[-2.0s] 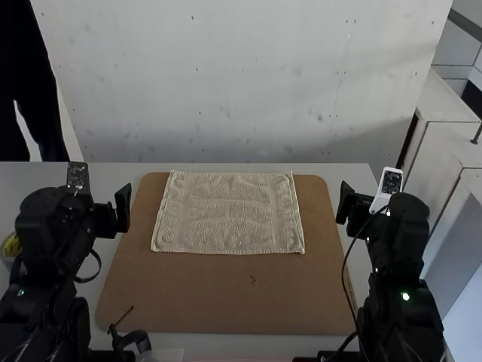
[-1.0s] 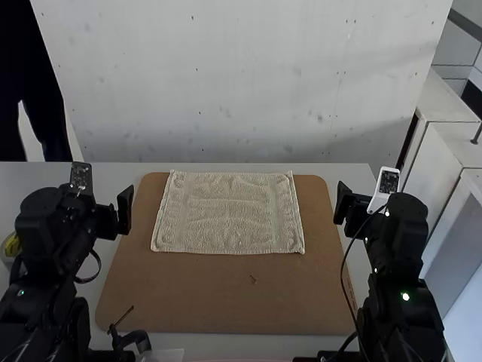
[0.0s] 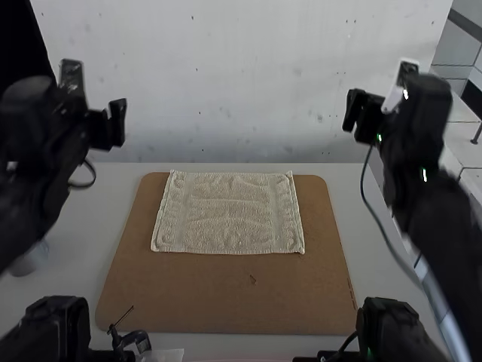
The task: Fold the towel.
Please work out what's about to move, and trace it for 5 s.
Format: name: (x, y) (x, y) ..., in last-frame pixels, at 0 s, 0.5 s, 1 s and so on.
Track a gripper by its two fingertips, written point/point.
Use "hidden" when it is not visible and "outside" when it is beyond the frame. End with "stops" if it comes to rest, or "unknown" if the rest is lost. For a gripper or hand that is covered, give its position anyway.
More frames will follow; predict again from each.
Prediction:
left gripper: (124, 100)/(80, 98) (144, 137)/(107, 128) (142, 151)/(108, 139) (135, 155)/(102, 142) (133, 155)/(99, 142) (130, 155)/(97, 142) (141, 155)/(110, 143) (152, 156)/(124, 144) (171, 166)/(147, 156) (177, 169)/(157, 159) (182, 171)/(166, 163)
right gripper: (349, 91)/(388, 98) (326, 123)/(357, 128) (302, 149)/(329, 157) (285, 163)/(309, 170) (282, 166)/(304, 174) (280, 170)/(300, 177) (283, 173)/(295, 178) (285, 177)/(291, 180) (284, 168)/(287, 170) stops

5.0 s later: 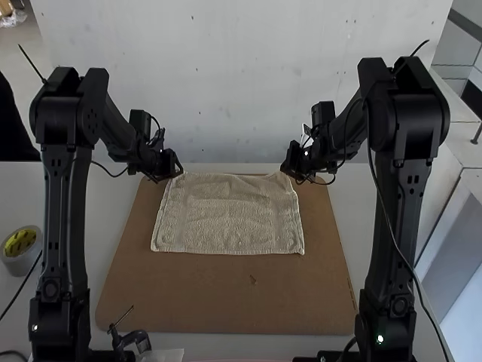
beige towel: (229, 214) (229, 214) (229, 213) (227, 207) (226, 208) (226, 217) (226, 227) (225, 233) stops
left gripper: (182, 171)/(166, 163) (182, 173)/(179, 172) (178, 175)/(175, 173) (170, 158)/(168, 156) (164, 164)/(162, 162) (160, 184)/(158, 183) (160, 205)/(157, 203) (160, 215)/(158, 214) (162, 217)/(159, 214) (162, 213)/(152, 207) (154, 187)/(132, 179)
right gripper: (281, 168)/(284, 170) (281, 168)/(284, 170) (282, 167)/(285, 170) (289, 162)/(292, 164) (295, 170)/(297, 172) (299, 189)/(301, 191) (300, 208)/(302, 210) (298, 224)/(300, 226) (296, 218)/(301, 222) (290, 216)/(307, 225) (284, 222)/(307, 231)

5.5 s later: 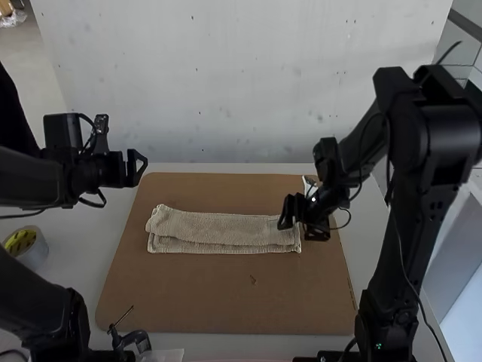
beige towel: (224, 232) (222, 232) (227, 230) (255, 227) (283, 224) (304, 223) (290, 218) (279, 216) (274, 218) (271, 219) (268, 220)
left gripper: (147, 161)/(112, 150) (142, 163)/(106, 152) (142, 163)/(106, 152) (142, 162)/(107, 151) (143, 161)/(108, 150) (144, 161)/(108, 150) (142, 164)/(107, 153) (140, 167)/(103, 156) (137, 169)/(100, 158) stops
right gripper: (279, 227)/(307, 238) (276, 228)/(300, 235) (287, 221)/(291, 223) (316, 219)/(320, 222) (345, 217)/(348, 220) (366, 218)/(369, 221) (326, 187)/(329, 190) (286, 186)/(289, 188) (267, 198)/(274, 201) (252, 200)/(269, 207) (236, 203)/(265, 212)

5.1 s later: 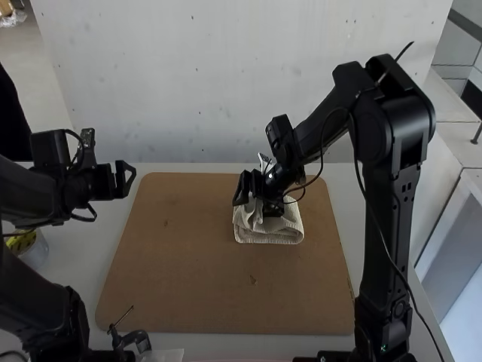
left gripper: (136, 170)/(96, 160) (133, 169)/(93, 159) (133, 175)/(93, 164) (132, 176)/(92, 165) (132, 175)/(92, 166) (133, 178)/(93, 168) (133, 180)/(94, 170) (133, 180)/(94, 171) (131, 172)/(91, 164) (128, 161)/(89, 157) (124, 154)/(84, 151)
right gripper: (233, 204)/(264, 213) (237, 169)/(265, 179) (257, 201)/(262, 204) (232, 220)/(236, 221) (231, 214)/(235, 216) (235, 193)/(239, 194) (250, 209)/(254, 210) (247, 227)/(251, 228) (260, 184)/(264, 185) (301, 154)/(305, 154) (338, 145)/(342, 146)

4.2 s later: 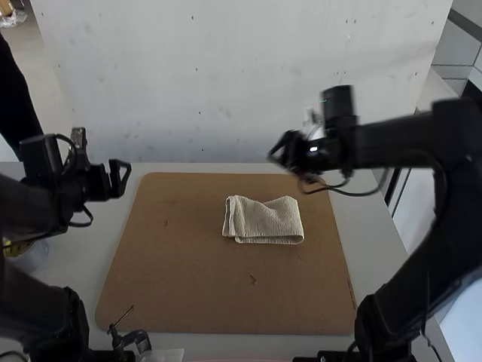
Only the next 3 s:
left gripper: (130, 166)/(88, 158) (127, 158)/(90, 157) (122, 152)/(81, 147) (130, 162)/(91, 156) (131, 169)/(93, 164) (134, 182)/(92, 177) (135, 187)/(89, 183)
right gripper: (269, 156)/(273, 158) (323, 152)/(327, 152) (348, 140)/(352, 142) (337, 168)/(340, 169) (332, 179)/(336, 181) stops

